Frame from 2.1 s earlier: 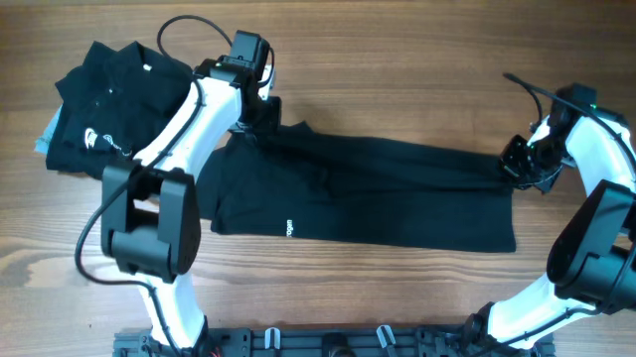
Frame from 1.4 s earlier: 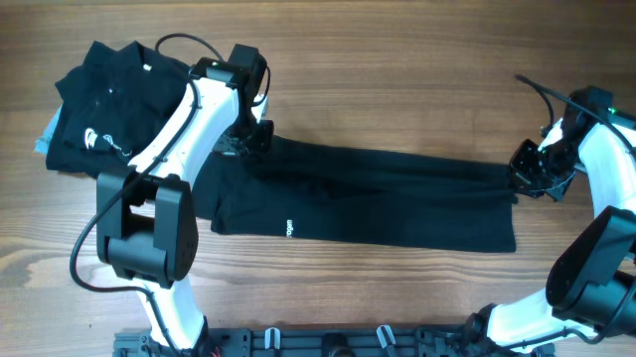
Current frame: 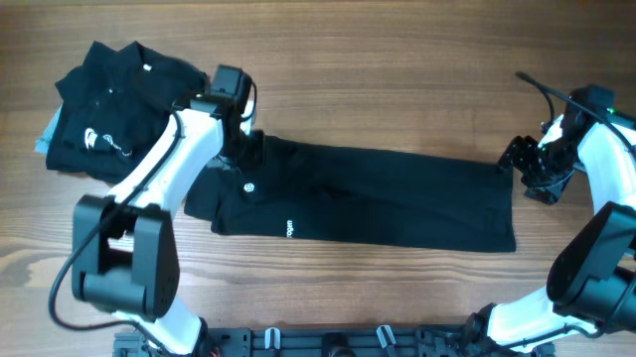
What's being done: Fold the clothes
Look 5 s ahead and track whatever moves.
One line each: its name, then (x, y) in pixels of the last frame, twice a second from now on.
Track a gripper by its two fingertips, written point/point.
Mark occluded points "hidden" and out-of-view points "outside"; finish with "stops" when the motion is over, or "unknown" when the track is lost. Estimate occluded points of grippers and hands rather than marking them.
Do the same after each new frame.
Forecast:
black shirt with white logo: (348, 195) (348, 195) (342, 192) (364, 185) (334, 189) (334, 189) (334, 189) (334, 189) (334, 189) (341, 189) (348, 196)
robot's left gripper: (248, 166)/(256, 166) (263, 150)/(278, 150) (259, 154)/(272, 153) (224, 134)/(239, 132) (219, 131)/(236, 129) (217, 141)/(236, 138) (218, 149)/(235, 146) (218, 168)/(245, 163) (210, 204)/(249, 190) (253, 185)/(277, 181) (277, 210)/(279, 210)
robot's right gripper: (496, 171)/(525, 193) (479, 197)/(504, 230) (481, 201)/(482, 203) (499, 154)/(501, 156) (383, 179)/(386, 178) (382, 175)/(388, 175) (352, 216)/(355, 215) (358, 168)/(360, 167) stops

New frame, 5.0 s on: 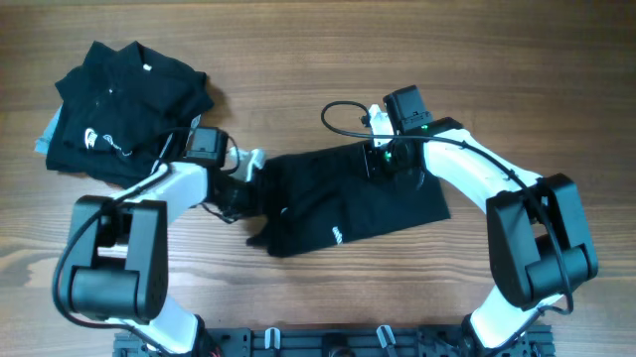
black shirt with white logo: (348, 196) (298, 178) (326, 186) (339, 187) (337, 185) (335, 181) (335, 181) (339, 182) (346, 182) (351, 183) (352, 183)
robot's left gripper: (277, 210)/(279, 210) (270, 153)/(271, 153) (334, 165)/(341, 165) (349, 166)/(367, 165) (350, 167)/(369, 166) (290, 146)/(313, 142) (301, 176)/(327, 174) (303, 174)/(329, 172) (302, 174)/(331, 172) (307, 177)/(322, 176) (310, 180)/(325, 179)
robot's right gripper: (359, 172)/(362, 172) (406, 145)/(409, 146) (406, 145)/(409, 146) (397, 146)/(413, 149) (399, 148)/(417, 151) (346, 172)/(359, 170) (394, 184)/(395, 184) (348, 180)/(371, 178) (414, 192)/(414, 192) (400, 162)/(411, 163) (393, 221)/(393, 221)

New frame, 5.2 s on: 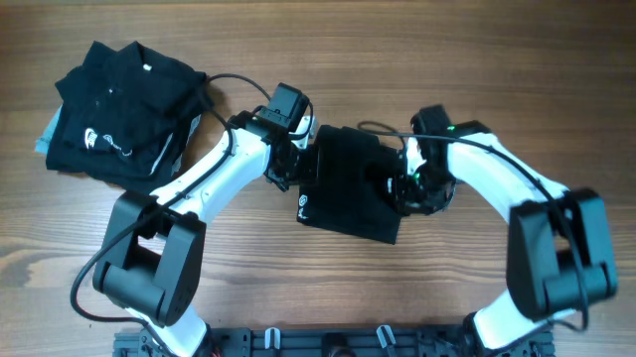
black shirt with white logo: (353, 183) (355, 184) (358, 184) (362, 186) (345, 162) (199, 93) (133, 84) stops
robot's left gripper: (309, 179)/(326, 179) (296, 162)/(312, 160) (297, 155)/(321, 151) (327, 170)/(347, 170) (341, 169)/(343, 169) (145, 36)/(147, 34) (92, 133)/(108, 93) (115, 107)/(164, 90) (191, 124)/(254, 135) stops
robot's right gripper: (394, 210)/(401, 211) (353, 149)/(356, 149) (375, 191)/(376, 191) (375, 191)/(377, 191) (396, 193)/(400, 194) (410, 155)/(418, 157) (408, 152)/(419, 155) (422, 104)/(442, 107) (464, 125)/(524, 128) (451, 129)/(507, 135) (455, 113)/(520, 105)

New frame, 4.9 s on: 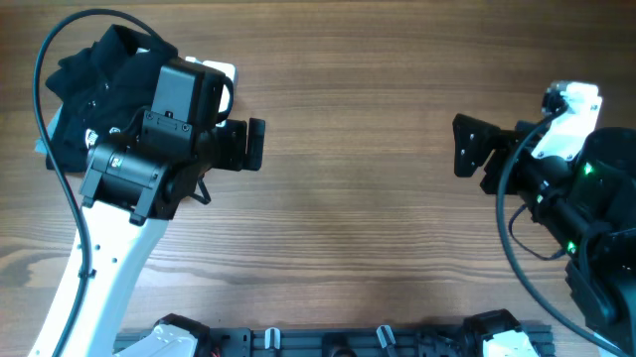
robot's left gripper: (195, 122)/(256, 133) (195, 122)/(256, 134) (195, 122)/(256, 134) (195, 122)/(256, 134) (194, 122)/(256, 134) (146, 111)/(211, 108) (137, 181)/(193, 173) (152, 186)/(203, 181) (158, 192)/(208, 186) stops
robot's right gripper: (457, 117)/(517, 122) (437, 176)/(497, 158) (425, 194)/(478, 178) (419, 196)/(470, 180) stops

